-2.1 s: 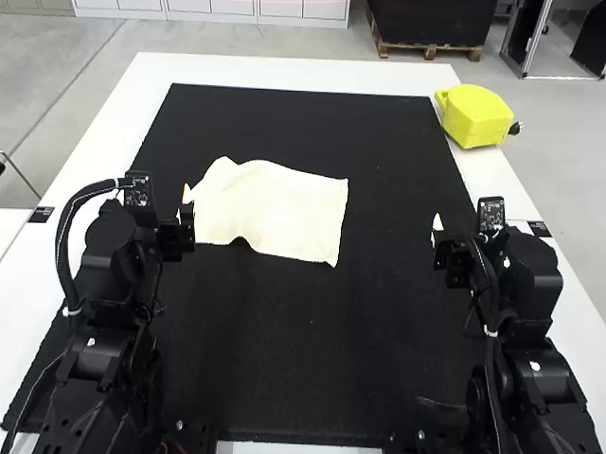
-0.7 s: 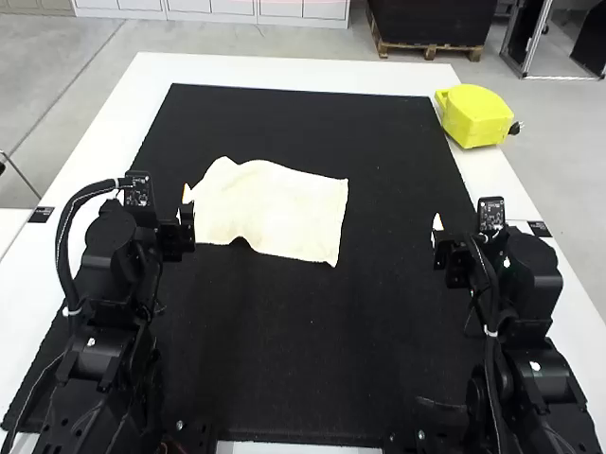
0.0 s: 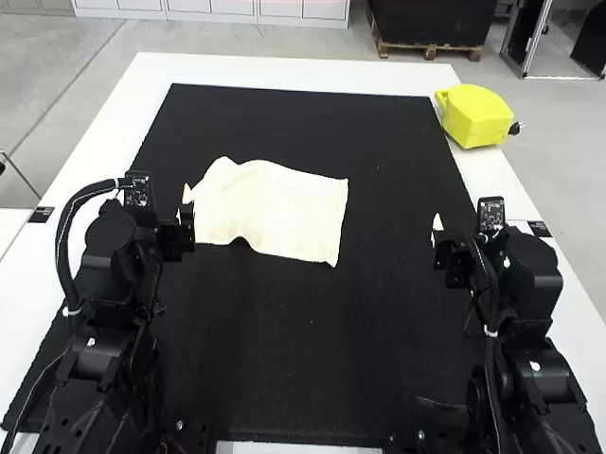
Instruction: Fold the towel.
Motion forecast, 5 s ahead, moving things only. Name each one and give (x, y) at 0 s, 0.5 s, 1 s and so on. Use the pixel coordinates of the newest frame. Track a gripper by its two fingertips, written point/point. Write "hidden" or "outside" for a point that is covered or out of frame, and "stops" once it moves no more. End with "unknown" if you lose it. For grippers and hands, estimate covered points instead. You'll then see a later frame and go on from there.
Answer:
robot's left gripper: (136, 191)/(187, 189) (136, 191)/(187, 189) (136, 191)/(187, 189) (136, 191)/(187, 189) (136, 191)/(187, 189) (136, 191)/(187, 189) (136, 191)/(187, 189) (118, 141)/(176, 145) (125, 5)/(183, 16) (159, 119)/(201, 123) (161, 168)/(197, 166)
robot's right gripper: (441, 216)/(490, 208) (441, 216)/(490, 208) (441, 216)/(490, 208) (441, 216)/(490, 208) (441, 216)/(490, 208) (439, 217)/(487, 208) (432, 219)/(479, 207) (452, 176)/(508, 157) (453, 43)/(507, 28) (401, 137)/(437, 135) (370, 171)/(401, 173)

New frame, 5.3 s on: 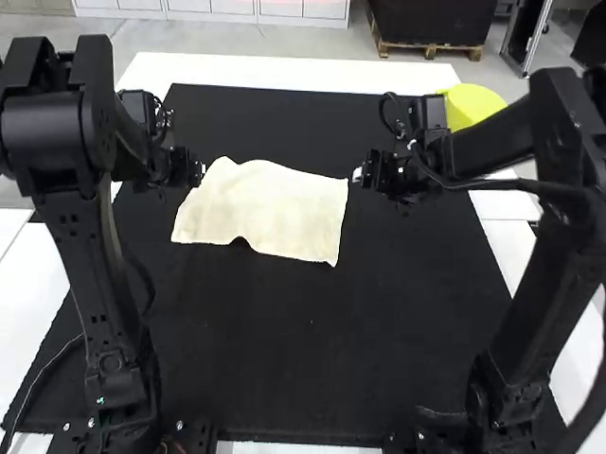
robot's left gripper: (170, 168)/(204, 166) (174, 164)/(206, 162) (177, 171)/(208, 169) (179, 166)/(208, 164) (182, 171)/(211, 170) (203, 173)/(203, 173) stops
robot's right gripper: (356, 174)/(385, 179) (343, 173)/(370, 178) (335, 181)/(361, 186) (329, 181)/(355, 185) (328, 182)/(354, 183) (346, 185)/(346, 185) (352, 189)/(352, 189) (334, 184)/(359, 185) (327, 167)/(352, 169) (325, 177)/(350, 179) (337, 186)/(337, 186)

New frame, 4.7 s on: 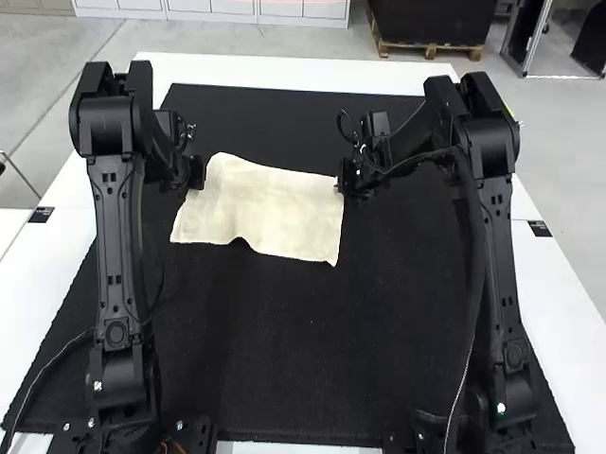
cream towel: (264, 209) (264, 210) (267, 207) (267, 207) (267, 209) (267, 209) (265, 206) (262, 203) (259, 200) stops
robot's left gripper: (203, 170)/(203, 170) (203, 168)/(203, 168) (201, 141)/(201, 141) (190, 126)/(212, 127) (190, 154)/(219, 156) (192, 161)/(220, 163) (208, 168)/(208, 168) (210, 160)/(210, 160) (203, 154)/(203, 154) (200, 147)/(200, 147) (194, 147)/(194, 147)
robot's right gripper: (334, 182)/(341, 183) (343, 187)/(343, 187) (347, 161)/(347, 161) (346, 161)/(346, 161) (346, 171)/(346, 171) (346, 170)/(346, 170) (345, 168)/(345, 168) (345, 168)/(345, 168) (345, 168)/(345, 168) (345, 157)/(345, 157) (345, 166)/(345, 166)

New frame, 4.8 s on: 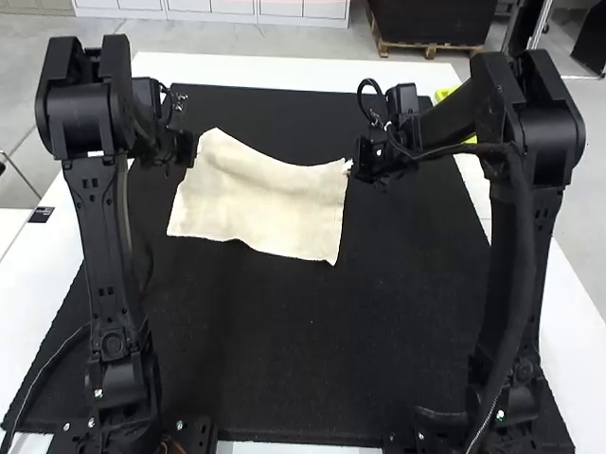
cream towel: (257, 198) (256, 199) (254, 196) (255, 205) (255, 214) (255, 220) (256, 223) (256, 226) stops
robot's left gripper: (199, 145)/(199, 145) (193, 153)/(193, 153) (190, 145)/(190, 145) (181, 169)/(181, 169) (176, 183)/(176, 183) (174, 203)/(174, 203) (175, 209)/(175, 209) (168, 215)/(181, 217) (146, 219)/(179, 223) (139, 210)/(173, 213) (142, 206)/(175, 204)
robot's right gripper: (345, 165)/(345, 165) (345, 168)/(345, 169) (347, 172)/(347, 172) (345, 183)/(345, 183) (342, 203)/(342, 203) (343, 202)/(343, 202) (343, 210)/(343, 210) (340, 220)/(349, 221) (330, 215)/(354, 220) (331, 212)/(356, 218) (326, 215)/(351, 220)

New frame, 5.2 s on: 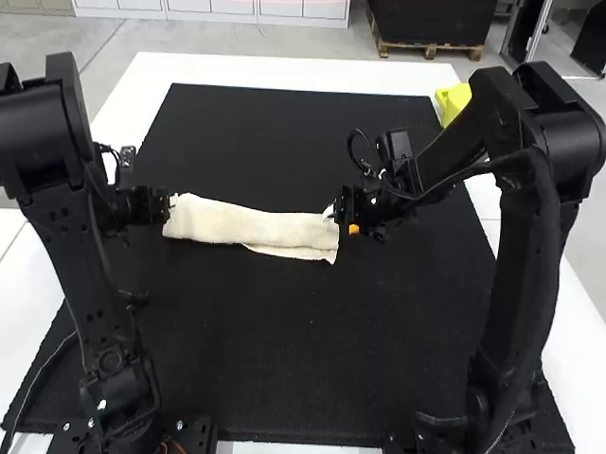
cream towel: (252, 229) (252, 229) (252, 229) (261, 228) (257, 225) (250, 222) (242, 221) (234, 220) (228, 221) (224, 222) (224, 223)
robot's left gripper: (144, 199)/(176, 194) (139, 185)/(172, 178) (138, 181)/(171, 174) (131, 184)/(164, 176) (125, 171)/(159, 164) (121, 169)/(157, 162) (110, 185)/(146, 175) (97, 184)/(135, 174) (97, 184)/(135, 174) (100, 192)/(138, 181) (100, 191)/(138, 181)
robot's right gripper: (325, 215)/(351, 220) (320, 225)/(346, 229) (328, 231)/(337, 232) (337, 229)/(337, 229) (335, 196)/(335, 196) (285, 188)/(285, 188) (247, 198)/(247, 198) (226, 186)/(226, 186) (210, 195)/(210, 195) (201, 191)/(201, 191) (181, 186)/(207, 184)

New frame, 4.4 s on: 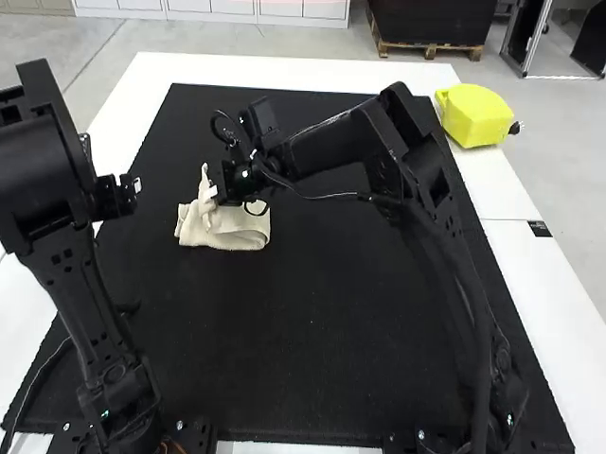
robot's left gripper: (99, 189)/(137, 179) (100, 192)/(138, 181) (100, 190)/(138, 180) (99, 189)/(138, 179) (99, 188)/(137, 178) (99, 188)/(138, 178) (104, 177)/(143, 169) (142, 103)/(183, 106) (152, 33)/(200, 36) (114, 23)/(175, 27) (90, 41)/(156, 43)
robot's right gripper: (204, 193)/(204, 193) (180, 185)/(206, 183) (217, 202)/(217, 202) (219, 208)/(219, 208) (211, 204)/(211, 204) (215, 223)/(215, 223) (210, 168)/(210, 168) (246, 59)/(247, 59) outside outside (548, 22)/outside

